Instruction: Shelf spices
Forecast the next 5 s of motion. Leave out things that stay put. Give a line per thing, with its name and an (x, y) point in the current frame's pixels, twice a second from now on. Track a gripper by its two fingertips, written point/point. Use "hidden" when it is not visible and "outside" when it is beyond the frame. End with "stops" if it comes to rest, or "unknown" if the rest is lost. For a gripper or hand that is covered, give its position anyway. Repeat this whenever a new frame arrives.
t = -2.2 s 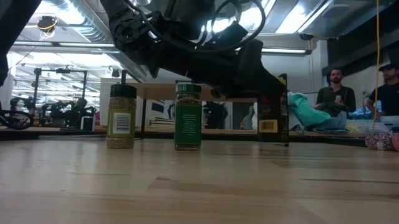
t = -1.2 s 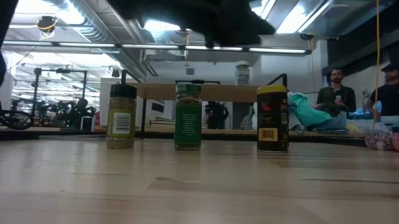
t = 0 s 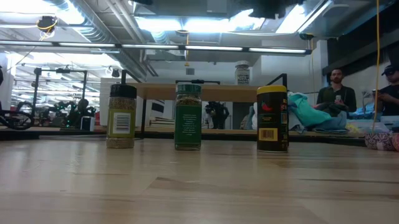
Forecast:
white-lidded bagel seasoning jar: (243, 73) (243, 73) (243, 73) (243, 73) (243, 73) (243, 73) (235, 57) (224, 33) hidden (279, 9) (300, 4)
robot's left gripper: (153, 4)/outside (145, 6)/(150, 1) (138, 10)/(143, 5) (138, 11)/(142, 6) (138, 12)/(142, 7) (138, 13)/(142, 8) (138, 14)/(142, 9) (137, 18)/(141, 13) (142, 16)/(145, 10) stops
robot's right gripper: (238, 8)/(248, 16) (237, 36)/(246, 43) (232, 54)/(240, 57) (238, 56)/(245, 63) (237, 64)/(244, 70) (237, 63)/(240, 67) (231, 52)/(235, 57) outside outside outside outside

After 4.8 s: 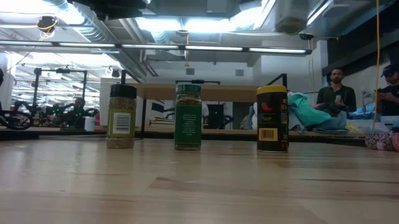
white-lidded bagel seasoning jar: (294, 7) (300, 3) (264, 11) (252, 40) (252, 41) (272, 44) (303, 46) (315, 79) (329, 107) (337, 118) (342, 120)
robot's right gripper: outside outside outside (249, 19)/(261, 29) (248, 22)/(260, 31) (256, 22)/(263, 33) (295, 25)/(299, 34) (312, 55)/(311, 61) (322, 84)/(321, 93) (328, 94)/(327, 100) (332, 91)/(328, 102)

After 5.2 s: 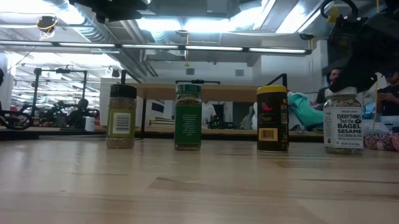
robot's left gripper: (142, 15)/(147, 8) (142, 15)/(147, 8) (154, 14)/(154, 6) (163, 22)/(163, 21) (167, 46)/(167, 46) (177, 48)/(177, 48) (180, 71)/(180, 71) (187, 73)/(187, 73) (192, 72)/(181, 71) (190, 97)/(180, 95) (197, 107)/(189, 105)
robot's right gripper: (330, 90)/(327, 101) (312, 53)/(308, 68) (291, 21)/(289, 35) (285, 32)/(285, 33) (275, 54)/(275, 54) (266, 58)/(266, 58) (271, 52)/(271, 52) (273, 36)/(273, 36) (281, 29)/(281, 29) stops

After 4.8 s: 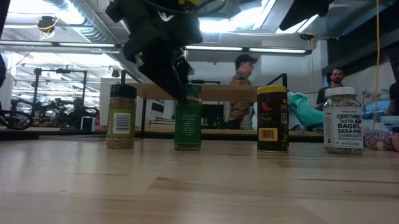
dark spice can with yellow lid: (272, 119) (272, 119) (272, 119) (272, 119) (272, 119) (272, 119) (272, 119) (272, 119) (255, 118) (231, 117) (222, 116)
green-lidded spice jar: (188, 117) (198, 111) (217, 113) (231, 113) stops
robot's left gripper: (193, 103)/(184, 102) (208, 98)/(202, 95) (229, 89)/(224, 84) (243, 88)/(237, 82) (240, 91)/(232, 80) (225, 53)/(217, 42) (196, 40)/(193, 32) (178, 34)/(178, 28) (175, 34)/(175, 28) stops
robot's right gripper: (281, 29)/(281, 29) (281, 29)/(281, 29) (281, 29)/(281, 29) (281, 29)/(281, 29) (281, 29)/(281, 30) (283, 27)/(283, 27) (292, 72)/(292, 72) (291, 97)/(291, 97) (272, 115)/(272, 115) (246, 105)/(246, 105) (235, 94)/(235, 94)

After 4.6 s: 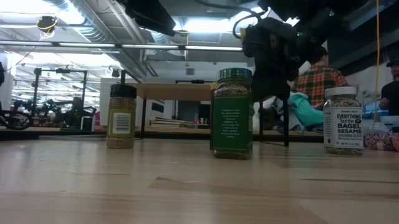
dark spice can with yellow lid: (226, 116) (221, 116) (216, 116) (215, 116) (215, 116) (215, 116) (215, 116) (217, 116) (219, 116) (217, 116) (216, 116)
robot's left gripper: (175, 34)/(175, 28) (175, 34)/(175, 27) (187, 44)/(183, 35) (192, 37)/(187, 25) (214, 54)/(206, 44) (214, 57)/(213, 56) (217, 73)/(217, 73) (221, 71)/(221, 71) (221, 79)/(221, 79) (219, 34)/(219, 34) (211, 47)/(210, 47)
robot's right gripper: (243, 103)/(243, 103) (232, 89)/(232, 89) (220, 78)/(220, 78) (231, 17)/(231, 17) (258, 1)/(258, 1) (264, 3)/(264, 3) stops

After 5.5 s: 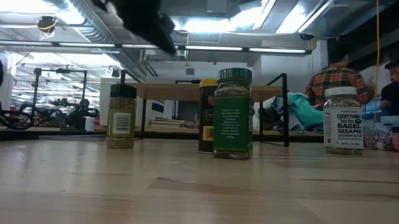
black-lidded spice jar: (122, 116) (122, 116) (122, 116) (128, 102) (143, 66) (153, 50) (155, 62) (156, 72) (153, 72) (155, 73) (157, 74)
robot's left gripper: (175, 54)/(172, 52) (138, 68)/(115, 62) (133, 94)/(112, 89) (134, 105)/(122, 102) (138, 82)/(129, 78) (163, 25)/(162, 23) (158, 57)/(161, 56) (157, 67)/(159, 66) (154, 67)/(157, 65) (155, 70)/(158, 68) (157, 72)/(160, 70)

